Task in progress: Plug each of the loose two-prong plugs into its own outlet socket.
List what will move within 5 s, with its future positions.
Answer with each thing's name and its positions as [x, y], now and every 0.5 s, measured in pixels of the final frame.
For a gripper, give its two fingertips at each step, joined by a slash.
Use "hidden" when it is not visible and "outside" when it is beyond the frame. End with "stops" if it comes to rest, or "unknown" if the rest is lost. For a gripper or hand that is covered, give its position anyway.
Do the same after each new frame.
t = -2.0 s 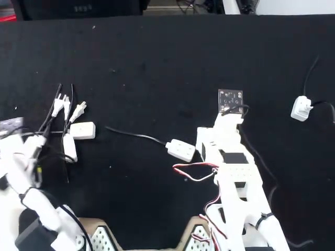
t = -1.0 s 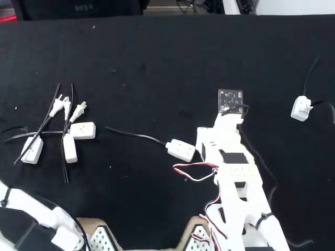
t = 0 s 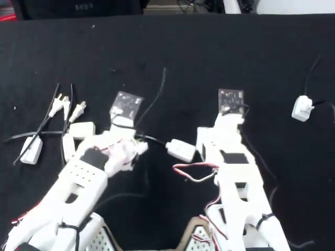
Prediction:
white two-prong plug with black cord: [139, 120] [141, 131] [141, 133] [141, 133] [141, 133] [138, 131] hidden hidden hidden [215, 139] [215, 139]
left gripper: [137, 142]/[128, 140] [150, 149]/[133, 145] [113, 140]/[94, 139] [79, 134]/[64, 140] [73, 132]/[59, 138] [73, 131]/[60, 137] [74, 131]/[61, 137] [99, 139]/[85, 140] [100, 142]/[87, 142] [100, 145]/[88, 145] [100, 145]/[89, 145]
right gripper: [208, 144]/[224, 144] [203, 144]/[219, 143] [176, 149]/[192, 145] [141, 148]/[157, 144] [128, 148]/[144, 146] [127, 146]/[137, 146] [144, 150]/[154, 146] [216, 153]/[226, 152] [214, 154]/[223, 150] [212, 155]/[220, 149] [211, 155]/[218, 149]

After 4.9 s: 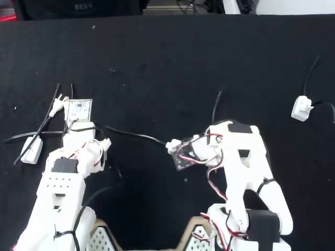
white two-prong plug with black cord: [215, 139] [215, 140] [214, 139] [205, 142] [207, 146] [215, 151] [215, 151] [215, 151] [213, 152] hidden [219, 155]
left gripper: [100, 145]/[89, 145] [100, 145]/[89, 145] [100, 145]/[89, 145] [100, 144]/[89, 144] [100, 144]/[89, 144] [100, 144]/[88, 144] [97, 142]/[86, 142] [94, 140]/[83, 141] stops
right gripper: [211, 155]/[218, 149] [211, 155]/[218, 149] [211, 153]/[217, 147] [203, 158]/[209, 152] [204, 160]/[209, 154] [208, 162]/[210, 154] [208, 162]/[210, 154] [208, 162]/[210, 154] [205, 164]/[208, 156] [208, 162]/[211, 154] [213, 159]/[218, 152]

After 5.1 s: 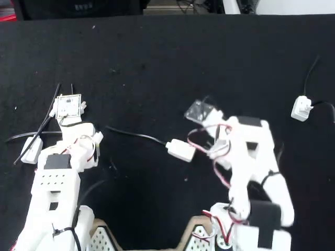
white two-prong plug with black cord: [219, 155] [216, 158] [208, 162] [209, 161] [220, 154] [222, 154] [220, 156] [218, 156] [209, 159] [216, 153] [149, 153]
left gripper: [94, 140]/[83, 141] [94, 140]/[83, 141] [94, 140]/[83, 141] [94, 140]/[83, 141] [94, 140]/[83, 141] [94, 140]/[83, 141] [94, 140]/[83, 141] [94, 140]/[83, 141] [94, 140]/[83, 141] [94, 140]/[83, 141] [99, 135]/[88, 138]
right gripper: [214, 158]/[219, 151] [210, 159]/[216, 153] [203, 163]/[209, 156] [204, 163]/[210, 156] [215, 156]/[220, 149] [217, 156]/[223, 149] [215, 157]/[221, 151] [212, 157]/[218, 151] [203, 160]/[210, 154] [209, 153]/[216, 147] [142, 153]/[149, 147]

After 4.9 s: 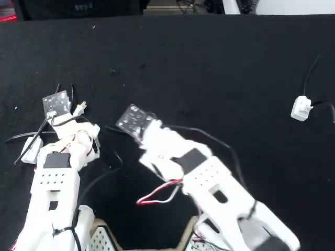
white two-prong plug with black cord: [153, 155] [131, 145] [126, 152] [131, 154] hidden hidden hidden hidden hidden hidden [210, 133]
white outlet socket with black cord: [169, 146] [169, 146] [169, 146] [169, 146] [169, 146] [169, 146] [169, 146] [169, 146] [172, 142] [175, 141] [175, 145]
left gripper: [95, 135]/[84, 138] [117, 135]/[105, 136] [116, 135]/[105, 136] [118, 138]/[107, 138] [116, 135]/[105, 136] [114, 133]/[103, 134] [113, 130]/[102, 131] [126, 122]/[115, 125] [133, 121]/[122, 125] [126, 134]/[115, 138] [122, 148]/[111, 152]
right gripper: [146, 155]/[153, 149] [125, 145]/[132, 139] [120, 152]/[127, 146] [125, 154]/[132, 147] [144, 152]/[151, 146] [163, 151]/[171, 145] [177, 152]/[184, 145] [178, 154]/[185, 148] [186, 152]/[194, 145] [197, 145]/[205, 139] [199, 141]/[207, 136]

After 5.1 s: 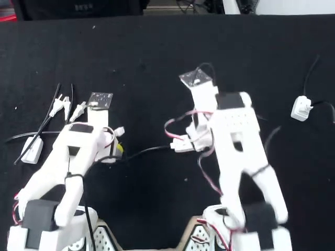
white two-prong plug with black cord: [210, 133] [206, 133] [205, 133] [205, 133] [205, 133] [205, 133] [197, 133] [189, 133] [181, 133] [180, 135] [178, 131]
white outlet socket with black cord: [175, 146] [175, 146] [175, 146] [175, 146] [176, 146] [176, 146] [169, 148] [163, 149] [157, 150] stops
left gripper: [121, 150]/[111, 154] [120, 152]/[110, 156] [120, 151]/[109, 156] [120, 151]/[109, 156] [120, 151]/[109, 156] [120, 151]/[109, 156] [118, 150]/[107, 155] [116, 149]/[105, 154] [114, 149]/[103, 153] [114, 148]/[103, 152] [112, 149]/[100, 152]
right gripper: [198, 141]/[206, 135] [196, 141]/[204, 136] [195, 141]/[203, 136] [195, 141]/[203, 136] [195, 141]/[203, 136] [195, 141]/[203, 136] [187, 141]/[195, 136] [179, 141]/[187, 136] [171, 142]/[178, 136] [171, 143]/[178, 138] [169, 140]/[176, 134]

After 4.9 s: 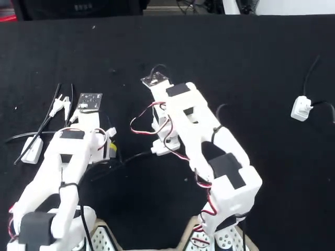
white two-prong plug with black cord: [179, 135] [175, 116] hidden hidden hidden hidden hidden [181, 135] [191, 129] hidden hidden
white outlet socket with black cord: [155, 151] [156, 150] [156, 150] [155, 151] [156, 156] [158, 158] [159, 156] [157, 151] [167, 141] [224, 118] [265, 100]
left gripper: [115, 147]/[103, 152] [103, 153]/[89, 155] [99, 157]/[85, 158] [97, 160]/[83, 161] [98, 165]/[84, 165] [98, 165]/[84, 165] [98, 165]/[84, 166] [98, 165]/[84, 166] [96, 166]/[83, 167] stops
right gripper: [170, 143]/[177, 138] [164, 125]/[172, 120] [163, 136]/[168, 128] [164, 146]/[165, 137] [165, 153]/[165, 144] [168, 155]/[166, 146] [170, 154]/[168, 145] [169, 149]/[169, 141] [178, 142]/[180, 133] [228, 124]/[235, 121] [262, 110]/[271, 111]

